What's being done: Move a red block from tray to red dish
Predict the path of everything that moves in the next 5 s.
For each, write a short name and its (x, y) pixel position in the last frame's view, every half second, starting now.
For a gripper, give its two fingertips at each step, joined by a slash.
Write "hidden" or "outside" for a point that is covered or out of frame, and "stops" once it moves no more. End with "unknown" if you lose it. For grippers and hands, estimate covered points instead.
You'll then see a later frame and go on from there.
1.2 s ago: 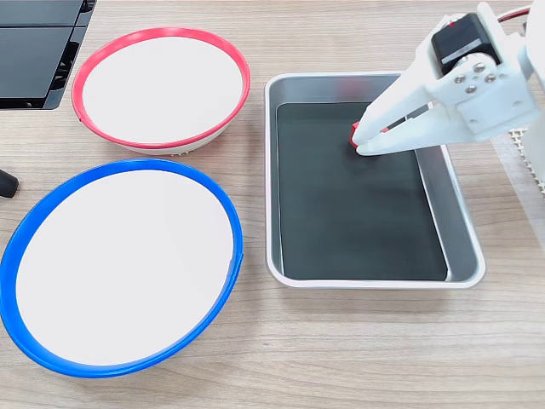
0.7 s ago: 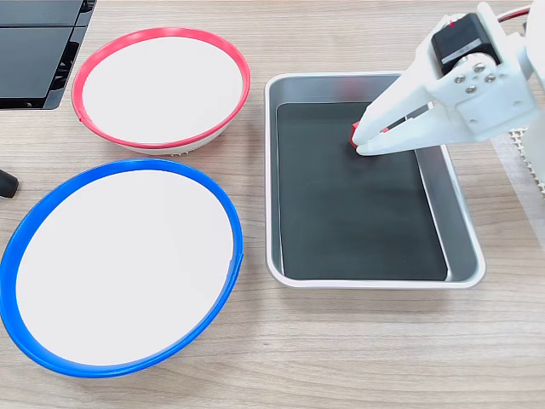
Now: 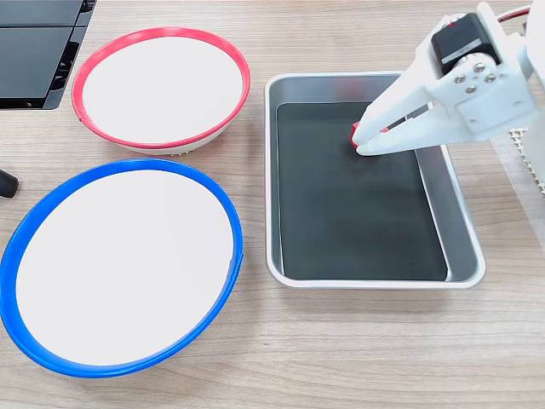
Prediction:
red block: (369, 135) (369, 135) (370, 135) (371, 134) (372, 134) hidden hidden (141, 104) (149, 103) stops
white robot gripper: (354, 141)/(359, 152) (394, 98)/(399, 105) (385, 116)/(397, 114) (372, 139)/(392, 127) (364, 153)/(388, 135) outside outside (101, 69)/(187, 60) outside (351, 140)/(354, 151) (353, 142)/(357, 153)

